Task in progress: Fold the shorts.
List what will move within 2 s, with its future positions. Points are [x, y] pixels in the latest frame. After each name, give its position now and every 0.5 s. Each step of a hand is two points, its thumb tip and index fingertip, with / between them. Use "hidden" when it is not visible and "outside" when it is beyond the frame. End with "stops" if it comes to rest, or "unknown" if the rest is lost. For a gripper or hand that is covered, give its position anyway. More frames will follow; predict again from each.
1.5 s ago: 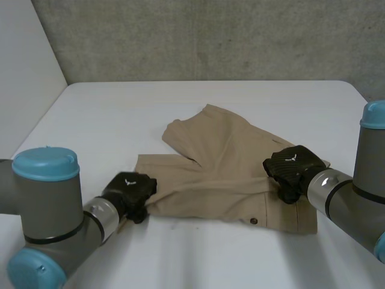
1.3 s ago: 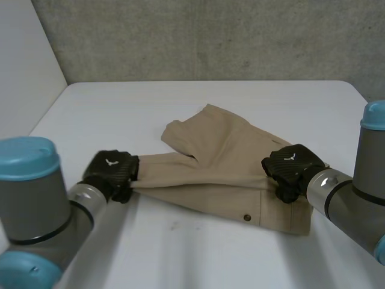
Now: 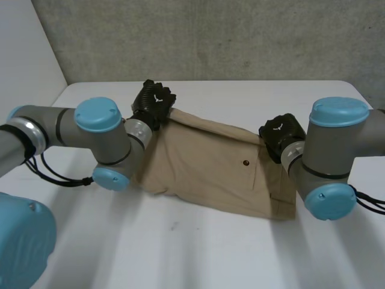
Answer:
left black robot hand: [164, 118] [167, 120] [126, 165] [133, 172] [116, 186]
right black robot hand: [269, 149]/[263, 139] [278, 146]/[270, 110] [286, 207]/[276, 168] [294, 189]/[290, 174] [299, 175]/[292, 160]

